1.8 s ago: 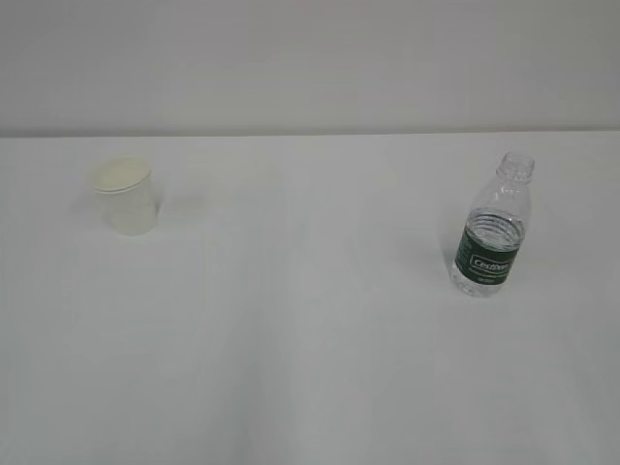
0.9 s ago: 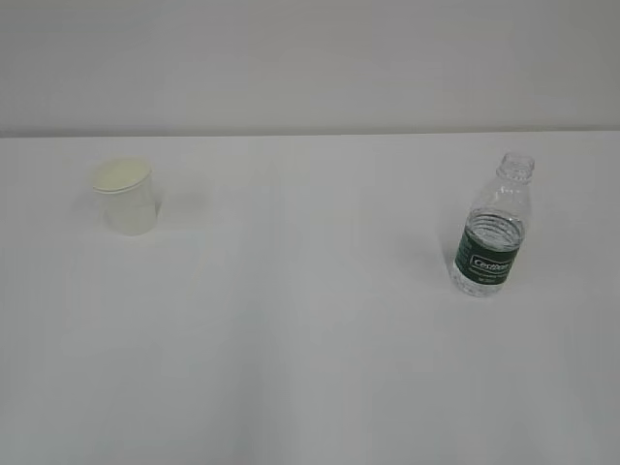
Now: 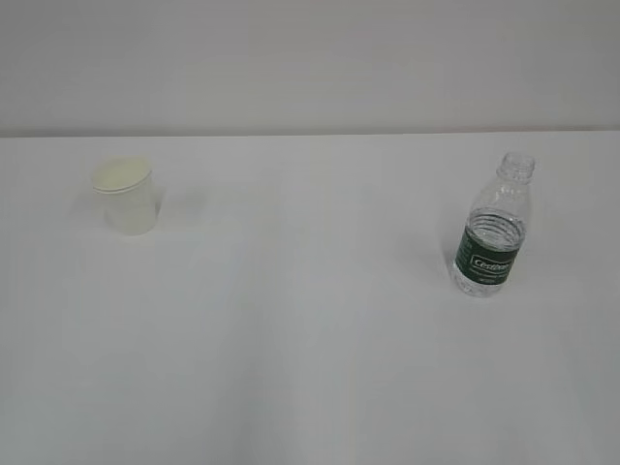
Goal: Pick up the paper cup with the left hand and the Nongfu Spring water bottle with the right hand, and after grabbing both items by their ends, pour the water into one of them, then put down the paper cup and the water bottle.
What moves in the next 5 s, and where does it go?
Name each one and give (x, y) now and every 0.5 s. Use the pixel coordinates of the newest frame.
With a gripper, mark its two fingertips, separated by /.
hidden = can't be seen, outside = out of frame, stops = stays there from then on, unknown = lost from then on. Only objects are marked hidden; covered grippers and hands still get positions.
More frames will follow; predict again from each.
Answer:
robot's left gripper: outside outside outside outside outside outside outside outside outside/(48, 250) (0, 281)/(47, 279) (23, 314)/(65, 322)
robot's right gripper: outside outside outside outside outside outside outside (599, 228)/outside (576, 217)/outside (563, 249)/outside (522, 308)/(577, 294)

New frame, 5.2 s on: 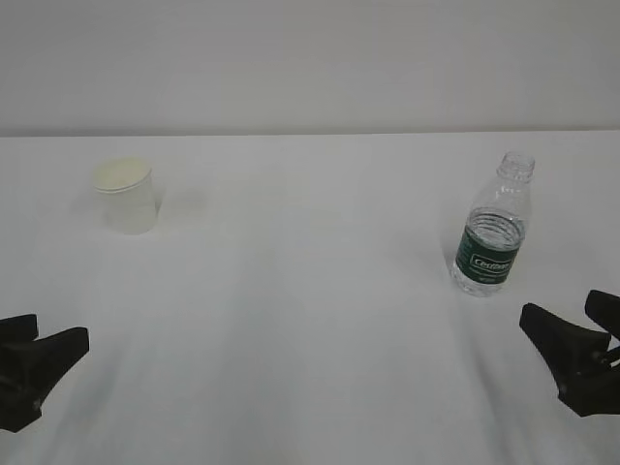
robot's left gripper: (37, 323)/(78, 333) (49, 318)/(88, 325) (35, 336)/(76, 338) (45, 297)/(86, 298) (75, 297)/(123, 301) (76, 276)/(124, 279) (82, 249)/(130, 252) (88, 238)/(135, 240) stops
robot's right gripper: (524, 316)/(579, 303) (539, 314)/(597, 305) (543, 312)/(602, 303) (542, 291)/(601, 283) (535, 267)/(593, 258) (506, 303)/(559, 295) (491, 296)/(542, 288) (480, 269)/(530, 261) (472, 270)/(520, 262) (461, 261)/(508, 253) (455, 252)/(501, 244)

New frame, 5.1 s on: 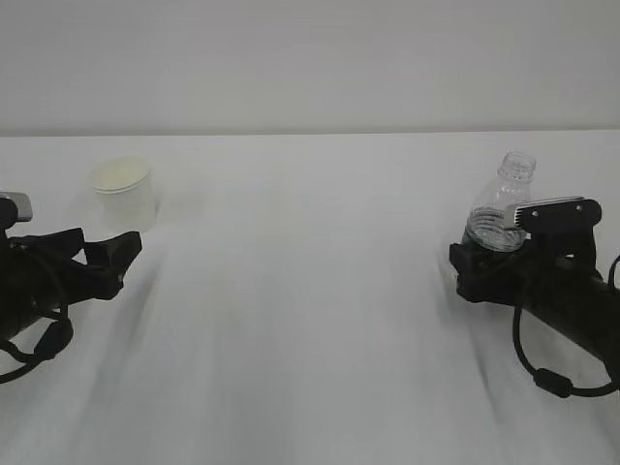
clear water bottle with green label: (494, 228) (494, 228) (494, 228) (490, 228) (486, 229) stops
robot's left gripper: (88, 237)/(135, 240) (89, 237)/(135, 240) (89, 237)/(135, 240) (86, 237)/(132, 239) (84, 237)/(132, 239) (103, 246)/(152, 249) (109, 240)/(157, 241) (109, 226)/(156, 226) (114, 224)/(160, 224) (116, 211)/(160, 211) (109, 201)/(152, 202)
robot's right gripper: (454, 255)/(499, 247) (451, 251)/(496, 243) (451, 252)/(495, 244) (452, 252)/(488, 246) (448, 254)/(483, 246) (445, 255)/(480, 247) stops

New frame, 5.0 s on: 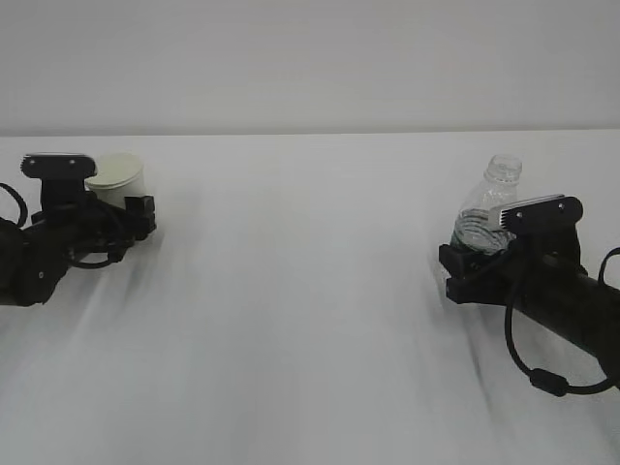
white paper cup: (119, 192) (120, 191) (124, 193) (128, 195) (123, 194) (131, 199) (160, 211) (195, 223) (243, 229) (270, 237) (294, 250)
clear water bottle with green label: (481, 230) (481, 230) (481, 230) (480, 230) (479, 230) (481, 224) (486, 211) (486, 202) (475, 204) (465, 204) (456, 202)
robot's left gripper: (109, 202)/(152, 203) (115, 201)/(157, 202) (119, 197)/(156, 197) (133, 197)/(165, 200) (127, 194)/(160, 197) (122, 211)/(156, 215) (160, 210)/(189, 218) (221, 228)/(245, 242) (268, 231)/(288, 253) (306, 241)/(325, 274) (319, 250)/(338, 284)
robot's right gripper: (443, 256)/(478, 247) (443, 256)/(478, 247) (443, 256)/(477, 248) (442, 257)/(476, 248) (442, 257)/(476, 248) (443, 260)/(477, 250) (445, 250)/(480, 237) (441, 237)/(475, 221) (429, 239)/(461, 220) (423, 245)/(453, 224) (415, 241)/(443, 219)

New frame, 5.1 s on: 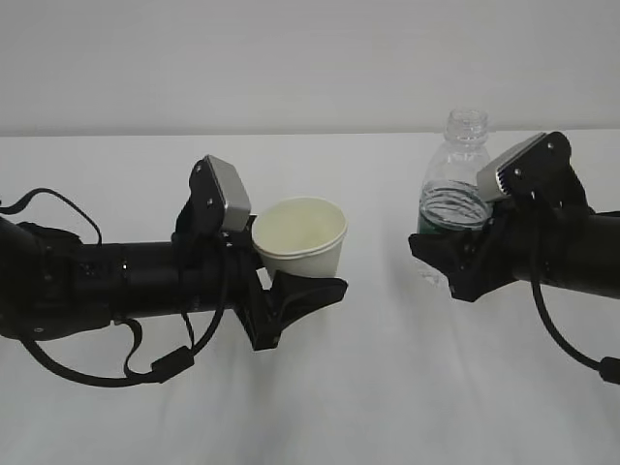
white paper cup: (300, 253) (316, 248) (341, 255) (355, 275) (365, 284) (375, 278) (377, 284) (382, 279) (380, 267) (372, 256) (373, 256)
clear water bottle with green label: (454, 201) (444, 186) (433, 171) (427, 168) (425, 171) (423, 174) (424, 174) (425, 168) (426, 161) (429, 156) (431, 152)
robot's left gripper: (321, 251)/(341, 285) (330, 234)/(351, 268) (370, 257)/(391, 297) (371, 266)/(391, 306) (385, 290)/(405, 331) (394, 276)/(415, 316) (396, 282)/(417, 323) (404, 266)/(424, 307) (396, 262)/(418, 301) (388, 255)/(410, 291) (388, 255)/(410, 291)
robot's right gripper: (413, 245)/(441, 222) (404, 228)/(429, 201) (404, 213)/(426, 181) (404, 218)/(422, 180) (406, 219)/(420, 178) (408, 217)/(418, 174) (410, 213)/(418, 168) (415, 199)/(422, 153) (419, 188)/(426, 143) (425, 179)/(433, 133) (428, 174)/(435, 128)

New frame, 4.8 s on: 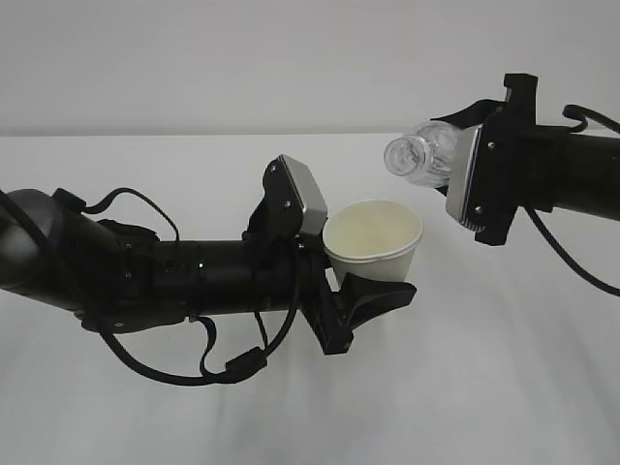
white paper cup: (372, 256) (374, 257) (378, 264) (379, 268) (379, 266) (379, 265) (379, 267) (380, 268) (380, 268) (379, 266) (378, 264)
clear water bottle with green label: (430, 153) (431, 150) (433, 149) (433, 149) (433, 149) (434, 149) (434, 150) (434, 151) (434, 152) (433, 145) (432, 136)
robot's left gripper: (388, 255)/(410, 291) (388, 255)/(410, 291) (395, 262)/(415, 300) (401, 267)/(419, 306) (400, 264)/(419, 302) stops
robot's right gripper: (428, 175)/(435, 129) (428, 168)/(434, 121) (428, 165)/(434, 118) (428, 163)/(432, 116) (425, 157)/(429, 110) (426, 156)/(428, 110) (427, 156)/(428, 110) (427, 154)/(427, 108) (427, 153)/(426, 107) (426, 143)/(426, 97) (426, 131)/(425, 85)

